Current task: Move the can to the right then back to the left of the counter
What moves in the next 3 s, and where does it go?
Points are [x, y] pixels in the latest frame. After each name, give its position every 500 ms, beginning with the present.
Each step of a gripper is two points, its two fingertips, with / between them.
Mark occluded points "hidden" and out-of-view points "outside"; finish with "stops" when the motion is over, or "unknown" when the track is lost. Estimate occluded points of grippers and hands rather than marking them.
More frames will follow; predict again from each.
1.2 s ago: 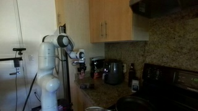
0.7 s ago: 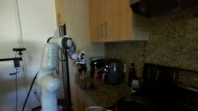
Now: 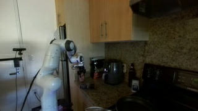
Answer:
gripper: [81, 77]/[84, 76] [82, 77]/[86, 76] [82, 77]/[86, 75] [82, 77]/[85, 76] [82, 77]/[85, 76] [82, 76]/[86, 74] [81, 72]/[86, 70]

